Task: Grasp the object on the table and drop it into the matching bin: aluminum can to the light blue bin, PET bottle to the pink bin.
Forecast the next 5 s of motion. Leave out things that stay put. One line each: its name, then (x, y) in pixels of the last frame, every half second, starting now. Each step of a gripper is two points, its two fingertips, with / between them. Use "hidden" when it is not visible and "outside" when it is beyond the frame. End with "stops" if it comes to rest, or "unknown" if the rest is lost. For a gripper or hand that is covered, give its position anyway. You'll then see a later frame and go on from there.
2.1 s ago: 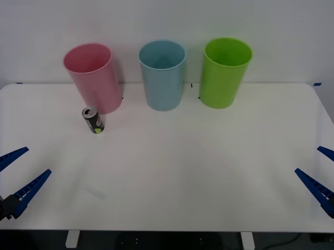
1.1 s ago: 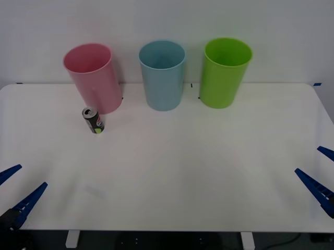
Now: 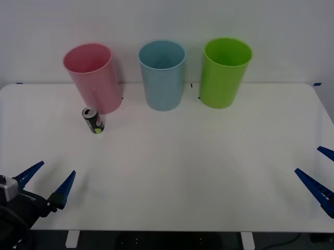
robot's left gripper: (73, 172)/(44, 164) (82, 165)/(55, 157) (88, 152)/(62, 146) (94, 142)/(68, 137) (100, 133)/(75, 130) (106, 125)/(81, 122) (107, 120)/(82, 118) (109, 119)/(84, 117) (102, 119)/(90, 118) (98, 119)/(96, 118) (98, 119)/(96, 118)

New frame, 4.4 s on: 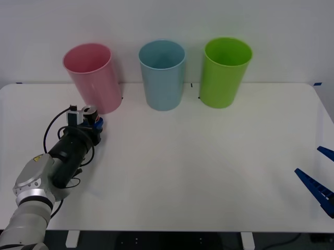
black aluminum soda can: (92, 119) (92, 119) (92, 119) (101, 106) (113, 82) (128, 60) (143, 38) (156, 23) (160, 32) hidden hidden
robot's left gripper: (98, 118)/(96, 118) (98, 119)/(97, 119) (99, 117)/(97, 116) (109, 104)/(107, 103) (123, 78)/(121, 78) (124, 42)/(122, 42) (145, 25)/(143, 25) (163, 19)/(160, 19) (167, 20)/(164, 20) (178, 21)/(153, 19) (176, 22)/(148, 22)

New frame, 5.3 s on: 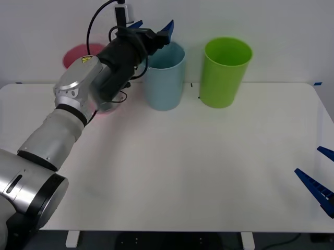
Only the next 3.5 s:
robot's left gripper: (171, 22)/(143, 22) (156, 32)/(129, 32) (132, 52)/(106, 48) (96, 78)/(72, 68) (68, 115)/(43, 97) (44, 146)/(23, 124) (33, 165)/(12, 145) (29, 172)/(9, 153)

